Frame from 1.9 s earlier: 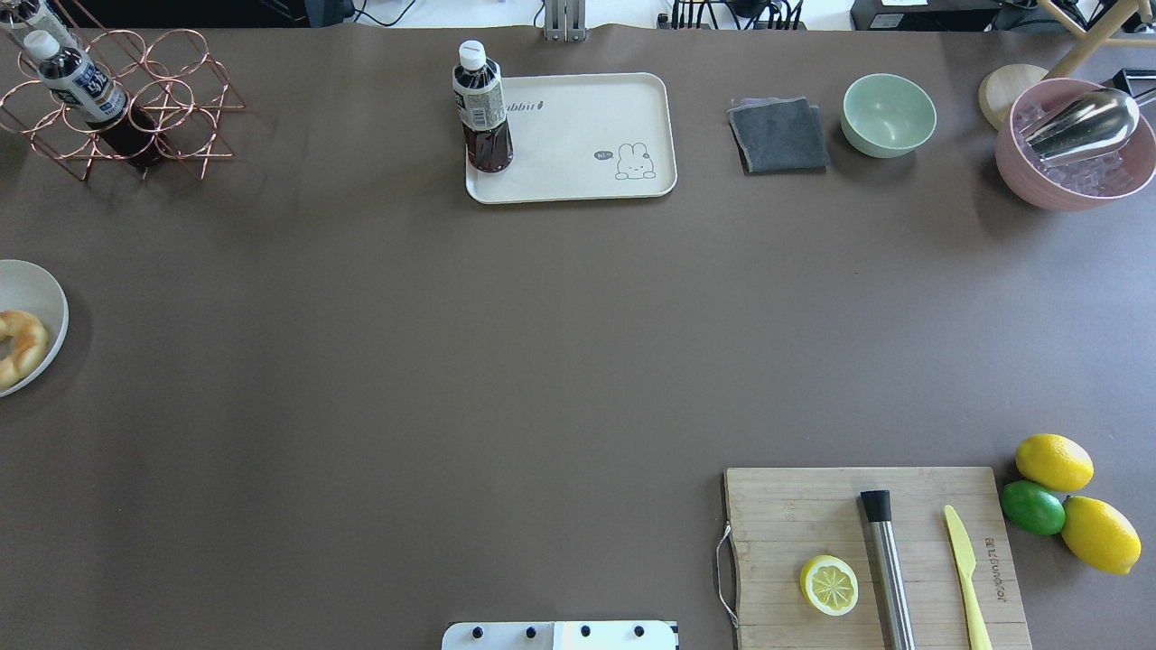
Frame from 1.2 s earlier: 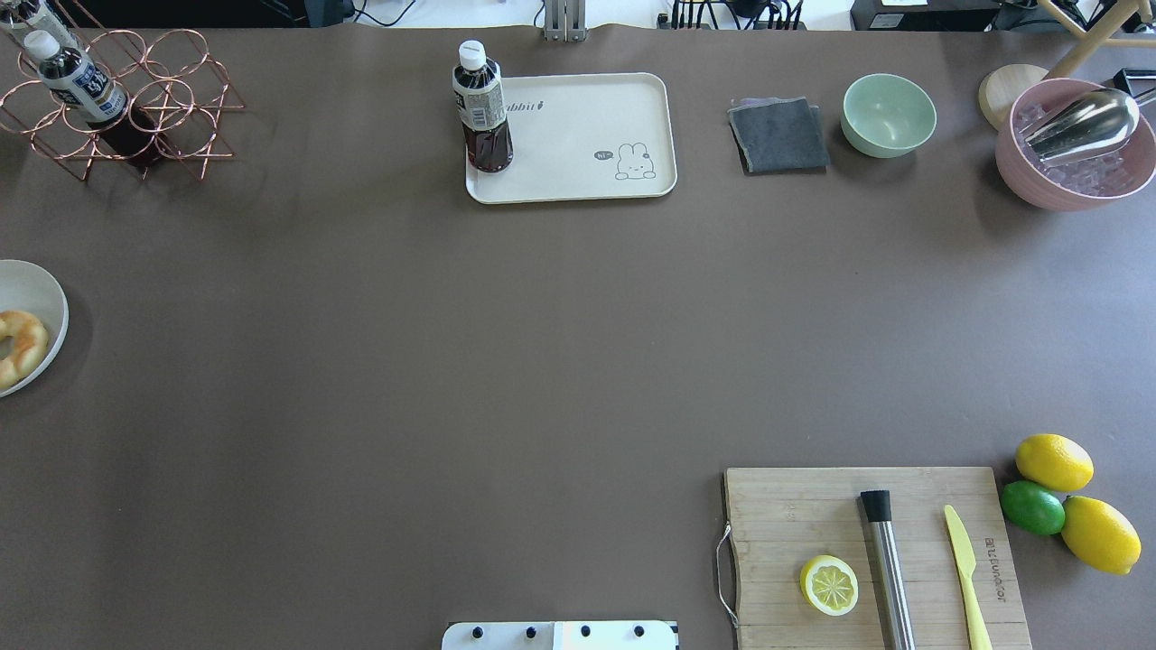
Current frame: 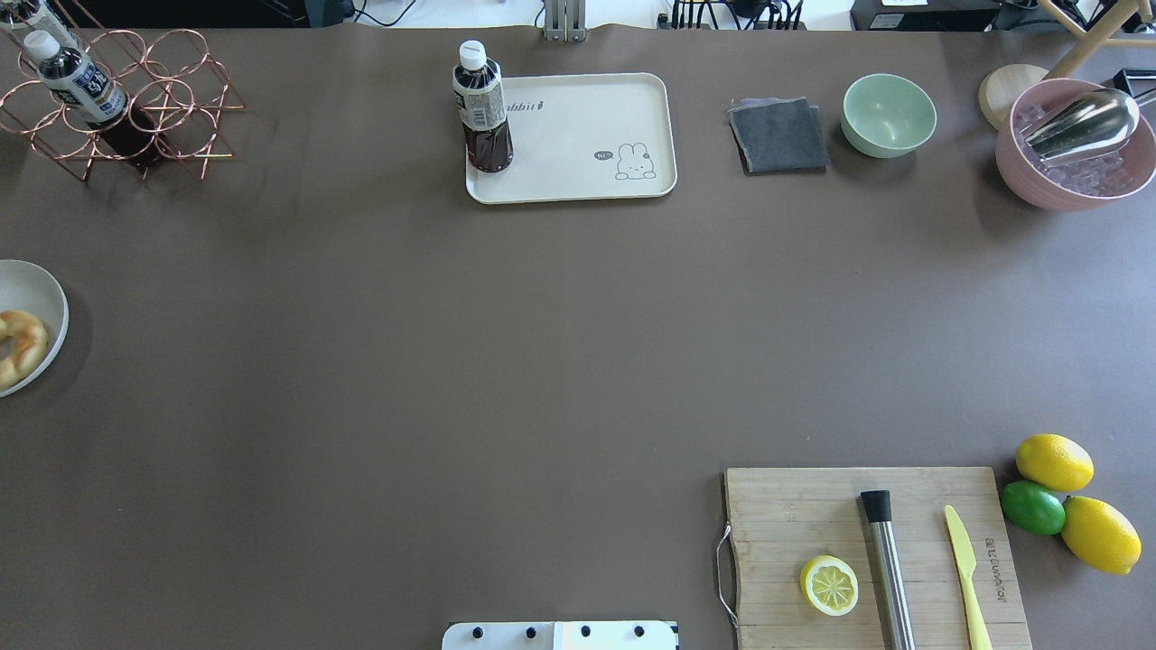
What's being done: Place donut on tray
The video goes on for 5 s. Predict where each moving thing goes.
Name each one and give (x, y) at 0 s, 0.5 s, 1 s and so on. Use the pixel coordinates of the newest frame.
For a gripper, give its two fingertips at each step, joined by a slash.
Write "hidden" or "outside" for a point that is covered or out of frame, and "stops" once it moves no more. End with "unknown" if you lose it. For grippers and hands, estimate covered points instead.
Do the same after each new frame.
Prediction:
white round plate: (0, 330) (0, 330) (0, 330) (0, 330) (0, 330) (0, 331) (0, 331) (0, 332) (30, 310) (86, 281) (245, 279)
golden twisted donut: (4, 348) (4, 348) (4, 348) (4, 348) (4, 348) (5, 349) (8, 350) (11, 350) (44, 328) (106, 299) (267, 292)
robot's left gripper: outside outside outside outside outside outside outside outside outside (62, 264)/(64, 263) (217, 293)/(219, 292)

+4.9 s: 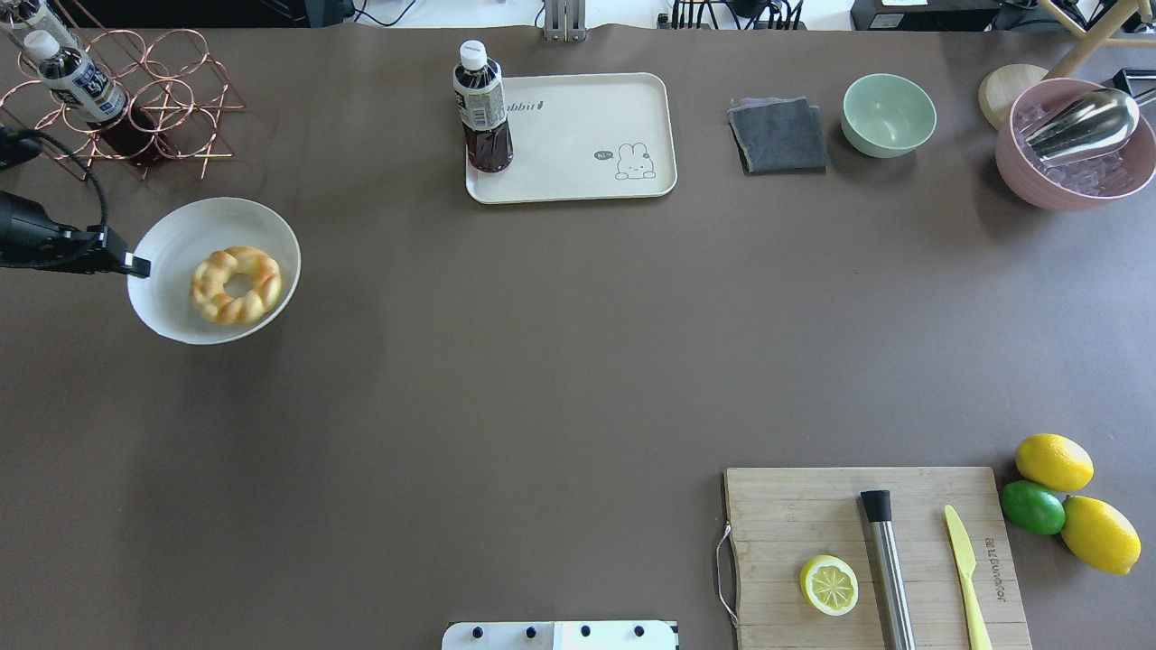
white round plate: (213, 271) (369, 310) (618, 372) (693, 376) (753, 378) (753, 369) stops
golden twisted donut: (237, 285) (387, 320) (625, 374) (700, 377) (760, 378) (760, 370) (760, 362) (760, 356) (759, 358) (753, 364) (744, 374)
robot's left gripper: (183, 284)/(185, 283) (360, 339)/(362, 339) (529, 387)/(532, 386) (617, 412)/(621, 411) (666, 397)/(669, 396) (664, 384)/(668, 382) (668, 380)/(671, 379) (665, 376)/(669, 374) (663, 375)/(667, 373) (642, 373)/(649, 371) (539, 377)/(604, 364)
robot's right gripper: outside outside (1152, 263)/outside (999, 290)/(1060, 282) (851, 317)/(913, 323) (842, 342)/(897, 347) (823, 372)/(863, 376) (822, 380)/(849, 382) (831, 382)/(834, 382) (832, 379)/(835, 379) (838, 373)/(840, 374)

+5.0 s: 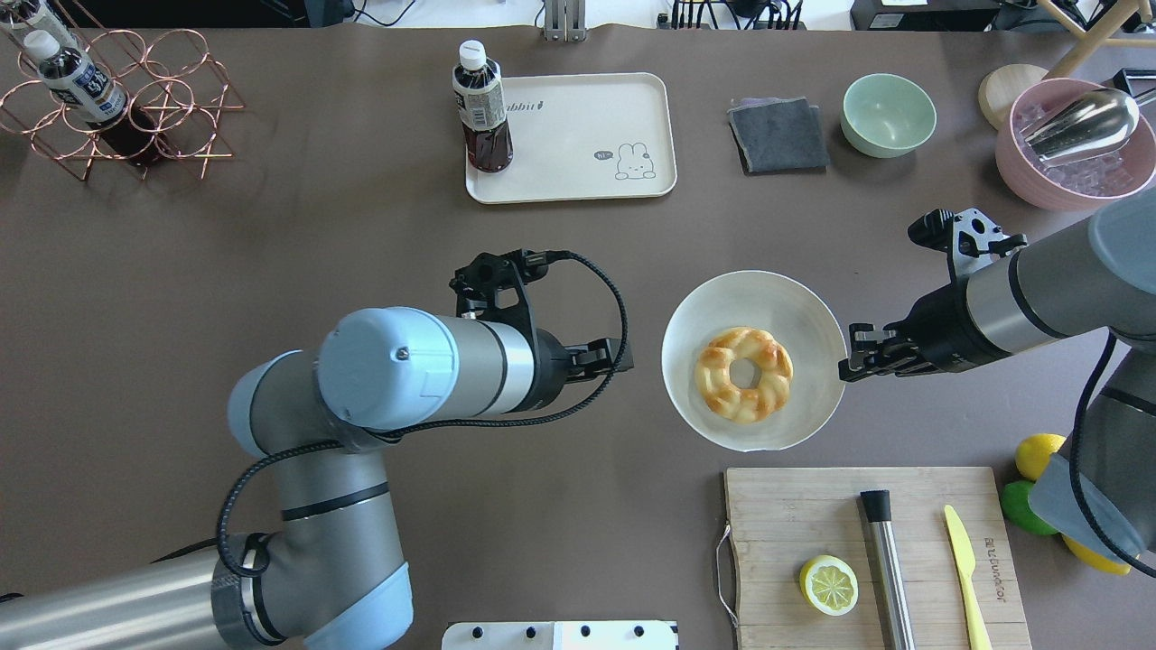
white round plate: (755, 361) (752, 322) (750, 241) (681, 123) (643, 114) (612, 108) (598, 119) (592, 130) stops
golden twisted donut: (744, 374) (741, 337) (736, 257) (668, 130) (629, 122) (598, 117) (586, 126) (583, 135) stops
robot's left gripper: (530, 376)/(596, 362) (384, 340)/(450, 331) (324, 331)/(387, 324) (248, 322)/(307, 320) (117, 276)/(171, 282) outside/(3, 247) outside outside outside outside outside
robot's right gripper: (838, 373)/(840, 374) (830, 339)/(832, 339) (820, 247)/(821, 248) (742, 173)/(744, 174) (663, 157)/(664, 158) (619, 156)/(620, 159) (626, 133)/(657, 168) (793, 137)/(847, 176) (1048, 171)/(1124, 186) outside outside

